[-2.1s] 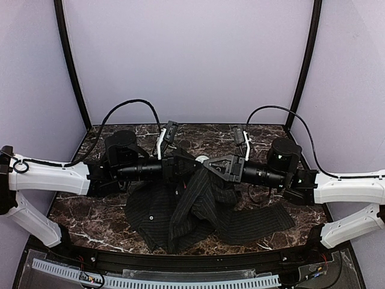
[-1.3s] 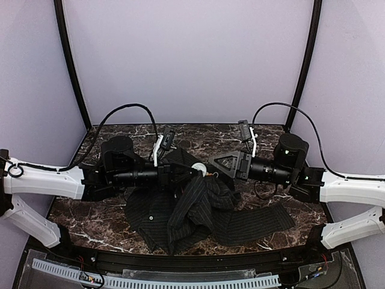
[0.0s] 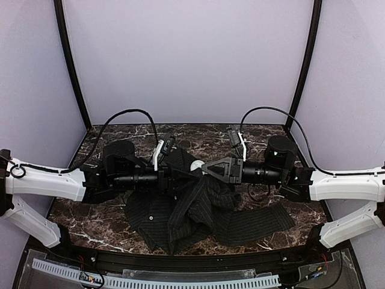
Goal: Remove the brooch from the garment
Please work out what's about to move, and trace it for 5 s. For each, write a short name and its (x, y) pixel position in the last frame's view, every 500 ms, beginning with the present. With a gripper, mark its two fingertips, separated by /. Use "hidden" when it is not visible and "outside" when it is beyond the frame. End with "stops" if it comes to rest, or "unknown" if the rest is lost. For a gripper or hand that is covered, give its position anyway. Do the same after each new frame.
round white-backed brooch: (198, 167) (201, 170) (205, 170) (199, 171) (194, 174) stops
left gripper: (198, 179)/(197, 177) (192, 180)/(191, 179) (184, 185)/(182, 182) (179, 174)/(177, 171) (188, 179)/(186, 174) (189, 175)/(188, 173) stops
right gripper: (202, 168)/(203, 166) (204, 170)/(205, 168) (208, 170)/(209, 168) (203, 171)/(204, 169) (198, 174)/(199, 172) (196, 175)/(197, 173) (194, 175)/(196, 173) stops

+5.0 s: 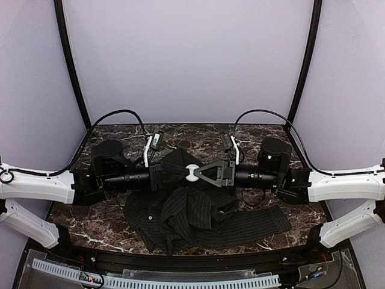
round white-backed brooch: (192, 173) (194, 173) (191, 177) (141, 152) (124, 161) hidden hidden (122, 165) stops
left gripper: (189, 173)/(189, 171) (191, 173)/(191, 172) (189, 177)/(188, 175) (141, 152)/(140, 150) (123, 161)/(125, 160) (121, 163)/(123, 162) (120, 164)/(122, 164) (119, 165)/(122, 165) (117, 166)/(125, 166) (116, 165)/(128, 165) (138, 142)/(139, 139)
right gripper: (194, 173)/(195, 171) (196, 173)/(197, 172) (203, 161)/(206, 159) (212, 151)/(216, 149) (216, 154)/(219, 151) (216, 154)/(220, 151) (215, 154)/(219, 151) (215, 157)/(218, 154) (215, 158)/(218, 155) (215, 159)/(219, 156) (219, 179)/(221, 173)

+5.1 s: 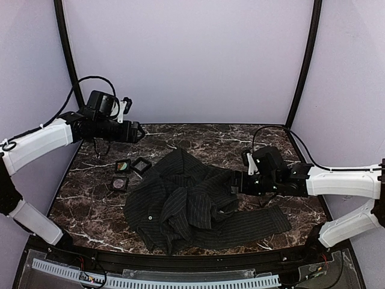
dark pinstriped shirt: (192, 208) (192, 208) (193, 203) (193, 197) (192, 203) stops
orange and green flower brooch: hidden hidden hidden (189, 169) (188, 211) (189, 214) (189, 213) (191, 208) (202, 189) (204, 188) (203, 194)
left gripper: (145, 135)/(143, 131) (187, 191)/(191, 184) (182, 189)/(183, 186) (168, 177)/(167, 175) (154, 211)/(154, 206) (155, 204)/(156, 196) (165, 203)/(165, 197) (170, 200)/(170, 196) (178, 191)/(178, 188) (184, 193)/(185, 190) (186, 194)/(187, 191)
right gripper: (221, 185)/(222, 178) (223, 195)/(224, 188) (228, 176)/(229, 173) (233, 147)/(233, 145) (233, 179)/(234, 176) (221, 180)/(222, 174) (193, 207)/(193, 199) (188, 209)/(189, 204) (202, 188)/(203, 185) (207, 185)/(207, 183) (205, 190)/(205, 188)

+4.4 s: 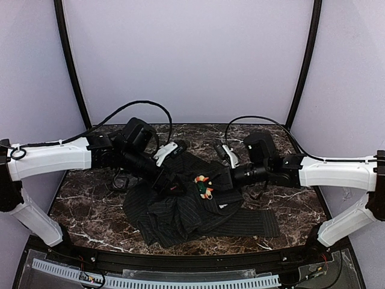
orange and green flower brooch: (204, 187) (203, 193) (202, 196) (203, 191) (205, 187) (206, 187) (206, 186) (208, 186) (209, 180) (206, 181) (205, 186)
left gripper: (183, 193)/(185, 190) (185, 194)/(187, 191) (188, 194)/(189, 191) (193, 190)/(193, 187) (199, 188)/(199, 185) (201, 188)/(201, 186) (201, 189)/(201, 186) (200, 190)/(200, 187) (196, 188)/(196, 185) (197, 191)/(197, 189) (196, 192)/(196, 189)
right gripper: (207, 184)/(208, 182) (205, 189)/(206, 187) (204, 192)/(204, 190) (205, 188)/(206, 185) (206, 185)/(207, 182) (207, 184)/(207, 182) (208, 183)/(209, 181) (210, 183)/(211, 181) (211, 177)/(213, 175) (209, 178)/(210, 176) (205, 184)/(206, 181)

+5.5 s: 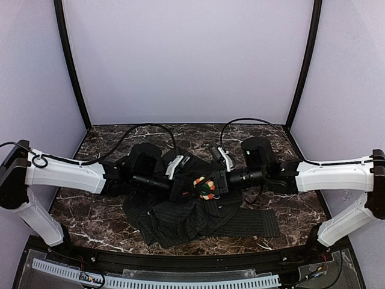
orange and green flower brooch: (204, 188) (205, 190) (206, 191) (206, 191) (206, 191) (208, 187) (213, 181) (213, 181) (211, 184) stops
left gripper: (196, 193)/(196, 190) (196, 193)/(196, 191) (196, 193)/(196, 191) (196, 193)/(196, 191) (196, 193)/(196, 191) (202, 194)/(202, 191) (203, 192)/(203, 190) (201, 187)/(200, 184) (200, 183)/(199, 180) (202, 184)/(202, 181) (203, 183)/(202, 181)
right gripper: (196, 189)/(198, 185) (196, 190)/(198, 186) (197, 189)/(199, 186) (198, 189)/(200, 186) (198, 189)/(200, 186) (201, 185)/(203, 182) (207, 177)/(209, 175) (207, 177)/(209, 175) (206, 181)/(208, 179) (206, 181)/(208, 178) (208, 178)/(210, 176)

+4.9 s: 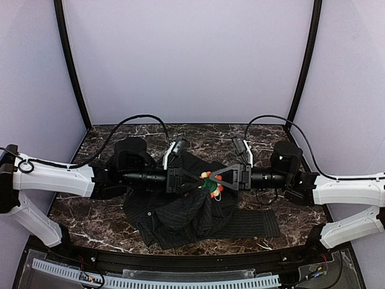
orange and green flower brooch: (211, 184) (206, 186) (205, 188) (204, 189) (204, 191) (204, 188) (204, 188) (201, 187) (199, 186) stops
left gripper: (203, 183)/(203, 181) (200, 185)/(200, 183) (198, 187)/(198, 184) (197, 187)/(197, 185) (202, 190)/(201, 186) (204, 193)/(201, 188) (204, 194)/(201, 190) (203, 193)/(200, 189) (201, 192)/(199, 189) stops
right gripper: (209, 177)/(211, 175) (200, 184)/(203, 181) (198, 186)/(200, 184) (198, 186)/(200, 184) (202, 188)/(203, 186) (202, 184)/(203, 183) (202, 184)/(204, 182) (203, 184)/(204, 182) (202, 184)/(204, 182) (202, 185)/(203, 183) (200, 186)/(201, 184)

